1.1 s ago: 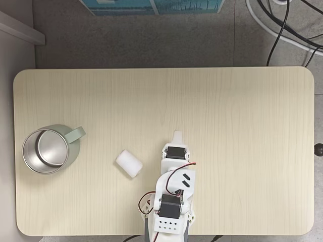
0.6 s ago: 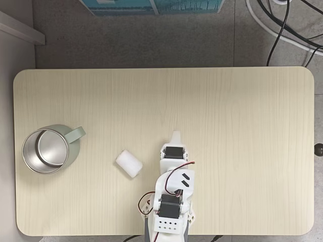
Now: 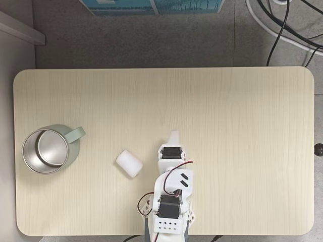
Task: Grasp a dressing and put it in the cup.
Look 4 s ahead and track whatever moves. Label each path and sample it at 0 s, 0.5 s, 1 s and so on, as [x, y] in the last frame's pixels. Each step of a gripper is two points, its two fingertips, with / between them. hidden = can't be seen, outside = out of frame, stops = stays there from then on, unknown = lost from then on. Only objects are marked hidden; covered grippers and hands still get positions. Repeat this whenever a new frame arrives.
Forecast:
white gauze dressing roll: [129, 163] [129, 163] [129, 163] hidden hidden [121, 171] [91, 164] [57, 149] [45, 148]
white robot gripper: [175, 131]/[174, 133] [142, 143]/[132, 153] [144, 162]/[124, 174] [141, 159]/[123, 172] [133, 163]/[119, 172] [126, 166]/[114, 173] [96, 161]/[84, 164] [63, 150]/[50, 150] [52, 149]/[39, 148]

